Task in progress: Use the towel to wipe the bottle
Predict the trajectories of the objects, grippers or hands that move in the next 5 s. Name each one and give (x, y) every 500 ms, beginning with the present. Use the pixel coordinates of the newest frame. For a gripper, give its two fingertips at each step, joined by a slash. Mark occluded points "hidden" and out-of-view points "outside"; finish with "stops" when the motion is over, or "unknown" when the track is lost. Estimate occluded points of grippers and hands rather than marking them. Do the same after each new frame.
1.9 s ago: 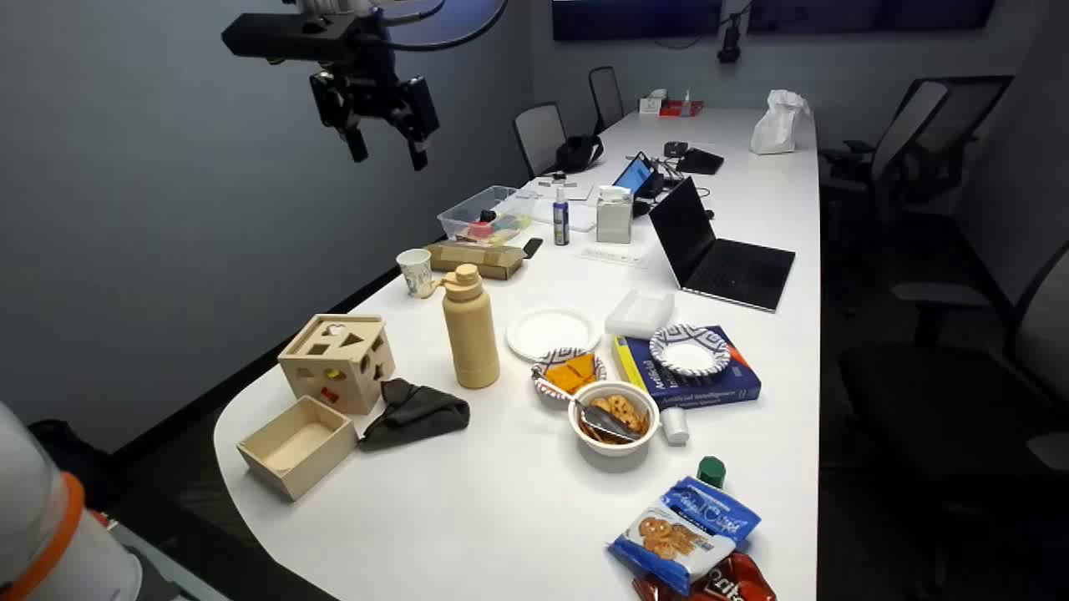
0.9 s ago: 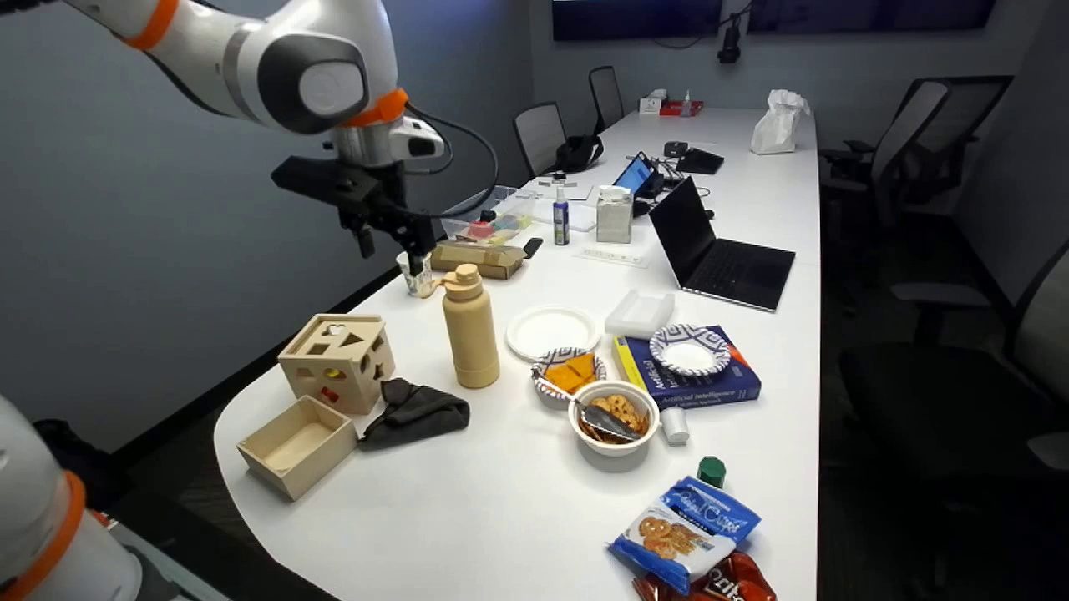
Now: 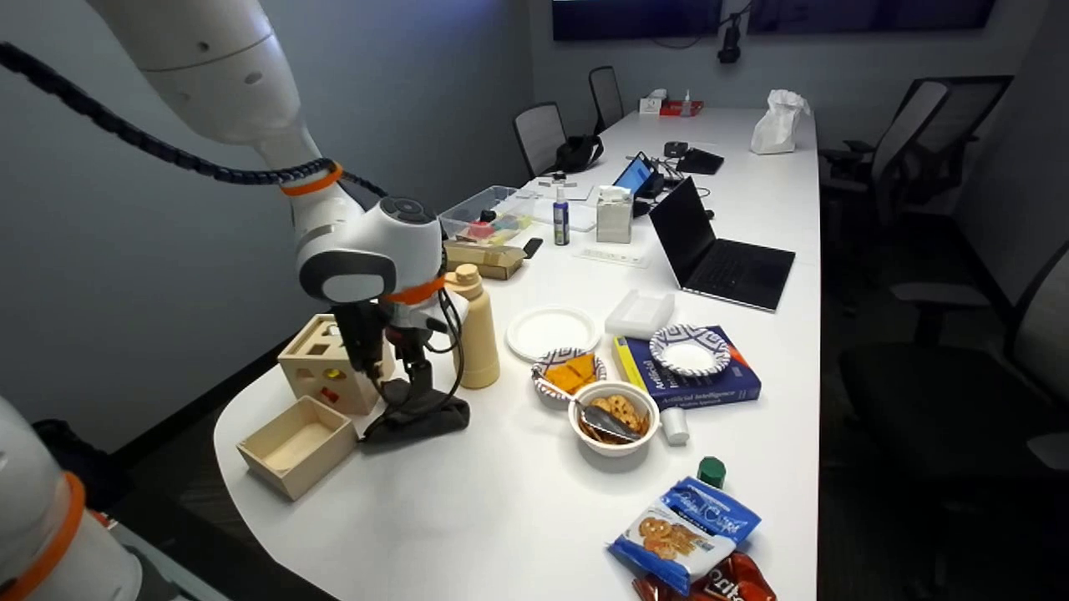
black towel: (414, 414) (414, 414) (414, 414) (416, 414) (422, 404) (432, 344) (443, 276) (446, 255) (462, 276) (479, 282) (488, 259)
gripper: (418, 395)/(401, 360) (430, 418)/(418, 382) (431, 423)/(426, 406) (430, 412)/(429, 408) (432, 403)/(430, 399) (462, 326)/(460, 323) (467, 247)/(464, 243) (456, 249)/(453, 246) (475, 277)/(473, 273) (491, 285)/(489, 281) (500, 255)/(497, 252)

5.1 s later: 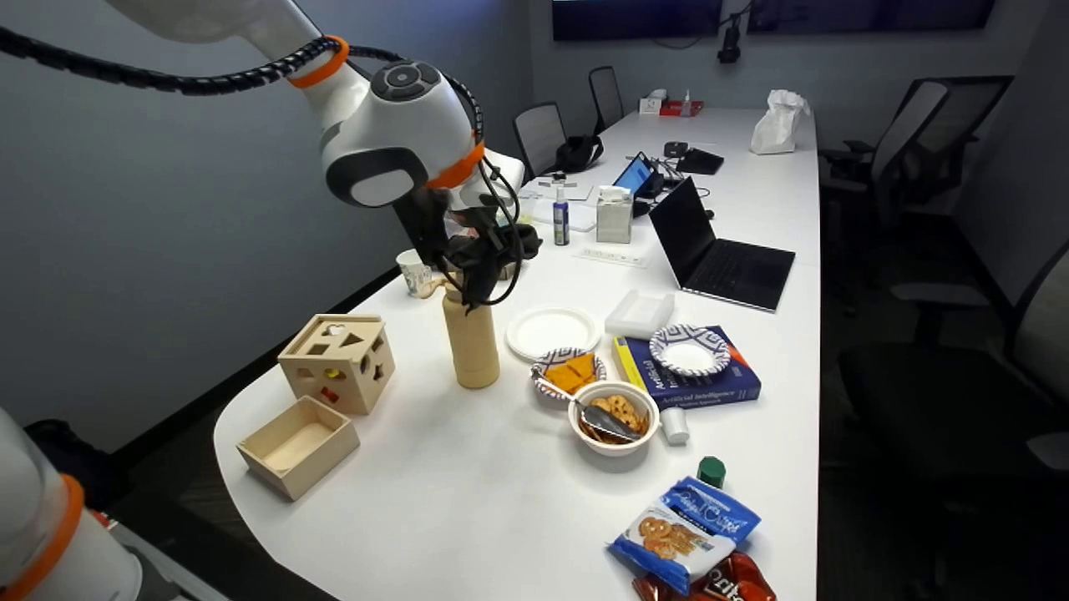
black towel: (489, 255) (486, 271) (489, 268) (485, 255) (482, 253) (473, 248) (468, 250) (460, 255) (463, 254) (471, 250) (461, 250)
gripper: (500, 253)/(498, 249) (499, 268)/(496, 265) (500, 267)/(497, 264) (494, 246)/(491, 244) (496, 252)/(493, 250) (483, 250)/(480, 249) (477, 249)/(474, 248) (468, 264)/(465, 263) (467, 261)/(464, 260) (486, 248)/(483, 246) (485, 241)/(482, 240)

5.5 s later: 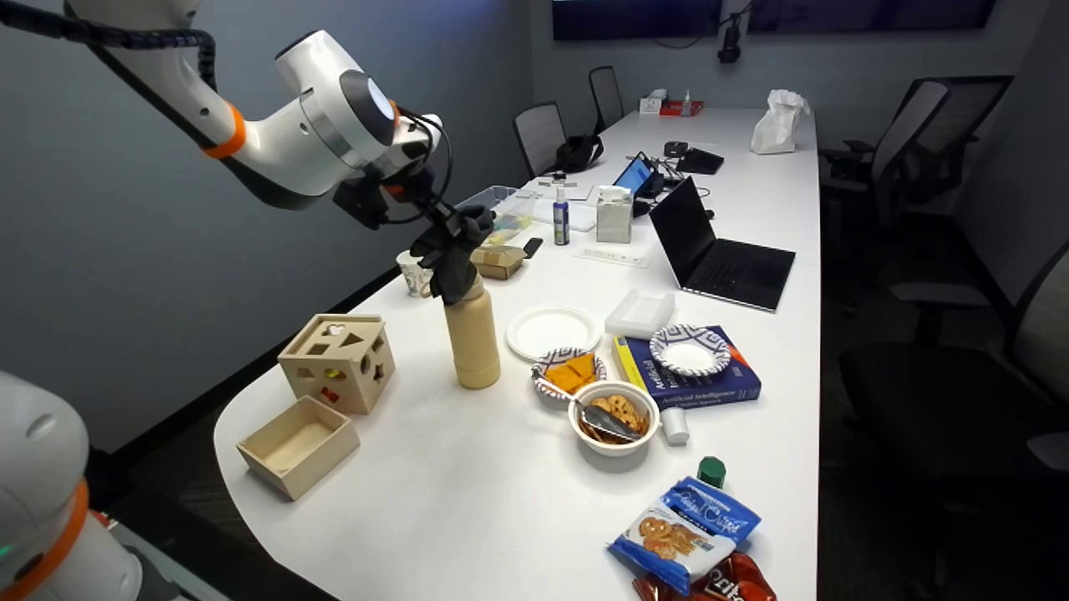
black towel: (451, 250) (438, 264) (439, 270) (446, 262) (451, 262) (453, 275) (459, 260) (458, 289) (418, 351) (404, 369) (429, 385)
gripper: (463, 241)/(460, 239) (448, 259)/(445, 258) (449, 265)/(446, 263) (459, 253)/(456, 251) (465, 257)/(462, 255) (468, 272)/(465, 270) (472, 255)/(470, 252) (473, 278)/(471, 276) (432, 344)/(430, 342) (415, 364)/(412, 361) (427, 361)/(418, 348)

